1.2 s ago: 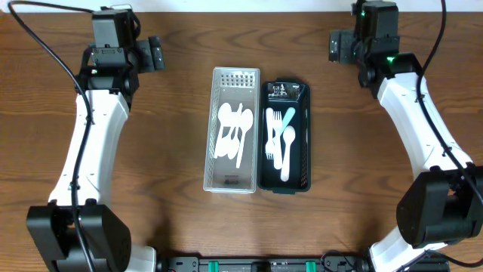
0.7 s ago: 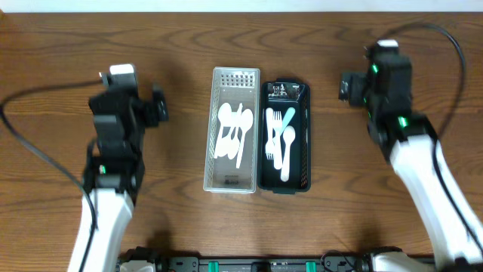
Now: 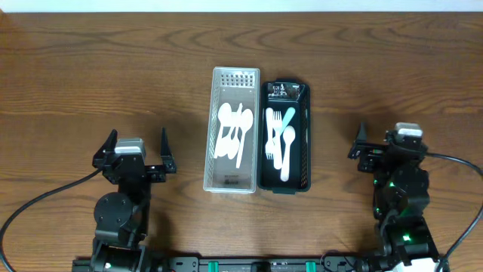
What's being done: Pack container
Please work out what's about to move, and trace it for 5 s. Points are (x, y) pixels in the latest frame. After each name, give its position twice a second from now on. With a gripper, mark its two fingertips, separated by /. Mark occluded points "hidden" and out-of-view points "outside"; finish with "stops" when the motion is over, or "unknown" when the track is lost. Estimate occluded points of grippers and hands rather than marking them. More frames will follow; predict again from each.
robot's left gripper: (117, 131)/(163, 130) (126, 149)/(168, 150) (132, 179)/(171, 182) (132, 186)/(171, 190) (132, 186)/(171, 190) (132, 186)/(171, 190) (129, 187)/(168, 190) (135, 152)/(176, 154) (144, 152)/(184, 157) stops
robot's right gripper: (360, 126)/(403, 132) (351, 178)/(390, 181) (356, 181)/(397, 185) (365, 146)/(411, 149) (338, 156)/(380, 149) stops

